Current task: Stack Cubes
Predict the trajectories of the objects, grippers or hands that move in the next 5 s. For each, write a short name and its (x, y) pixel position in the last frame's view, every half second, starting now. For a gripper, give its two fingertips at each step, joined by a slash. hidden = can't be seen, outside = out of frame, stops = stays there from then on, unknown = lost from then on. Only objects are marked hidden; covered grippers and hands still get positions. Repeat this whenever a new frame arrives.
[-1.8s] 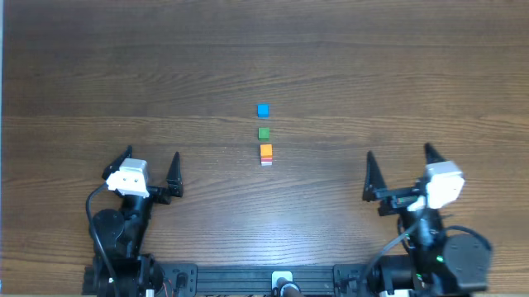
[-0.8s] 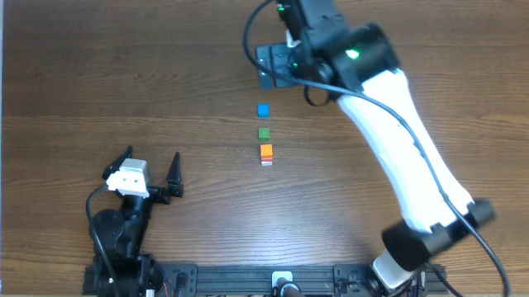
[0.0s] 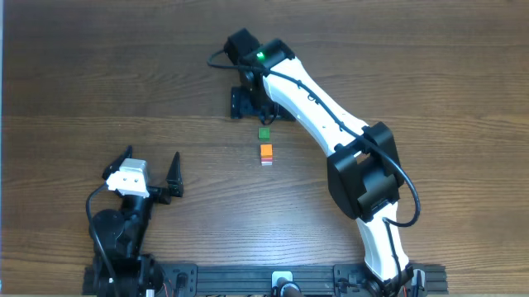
robot's right gripper: (243, 115)/(281, 116) (247, 133)/(283, 132) (250, 139)/(285, 136) (252, 137)/(287, 134) (251, 134)/(285, 133) (256, 134)/(280, 133) (259, 134)/(277, 133) (263, 134)/(273, 134) (264, 134)/(271, 134) (265, 136)/(272, 136) (263, 130)/(270, 129)

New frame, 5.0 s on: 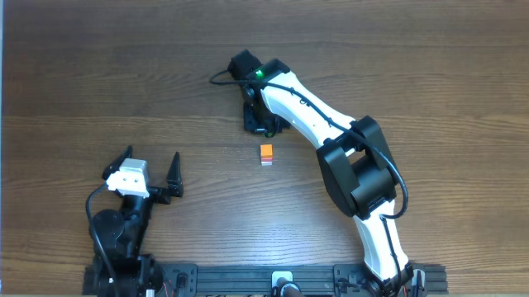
robot's right gripper: (263, 130)/(270, 129) (263, 121)/(270, 120) (262, 121)/(268, 120) (263, 130)/(270, 129) (265, 146)/(272, 146) (262, 146)/(269, 146) stops

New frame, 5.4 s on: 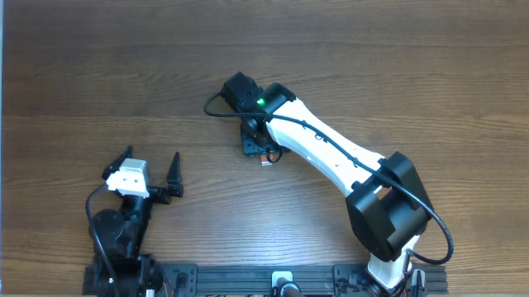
robot's right gripper: (256, 147)/(276, 145) (249, 152)/(287, 146) (247, 132)/(288, 126) (247, 93)/(289, 88) (248, 107)/(285, 102) (251, 115)/(286, 111) (251, 115)/(285, 111) (251, 116)/(285, 113) (256, 115)/(281, 113) (261, 114)/(275, 113) (265, 114)/(271, 113)

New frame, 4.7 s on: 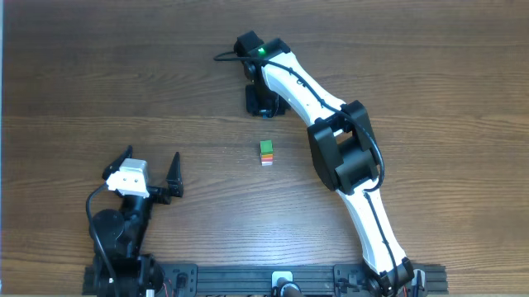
blue cube: (266, 111) (267, 111) (269, 109) (271, 100) hidden hidden hidden hidden hidden hidden hidden
robot's right gripper: (264, 114)/(273, 113) (265, 114)/(271, 114) (267, 111)/(273, 111) (269, 102)/(276, 101) (263, 103)/(270, 102) (276, 137)/(284, 136) (270, 146)/(278, 144) (266, 147)/(273, 146) (265, 150)/(272, 149) (263, 146)/(270, 145) (261, 147)/(268, 146)

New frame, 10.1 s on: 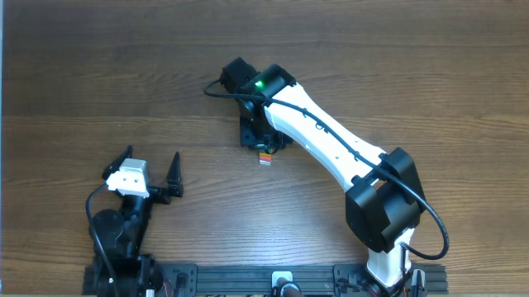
robot's right gripper: (260, 145)/(271, 144) (259, 143)/(272, 143) (258, 143)/(273, 143) (257, 143)/(275, 144) (260, 142)/(276, 143) (259, 142)/(277, 143) (256, 140)/(276, 141) (248, 129)/(289, 126) (270, 102)/(321, 93) (324, 121)/(374, 120) (341, 141)/(384, 144)

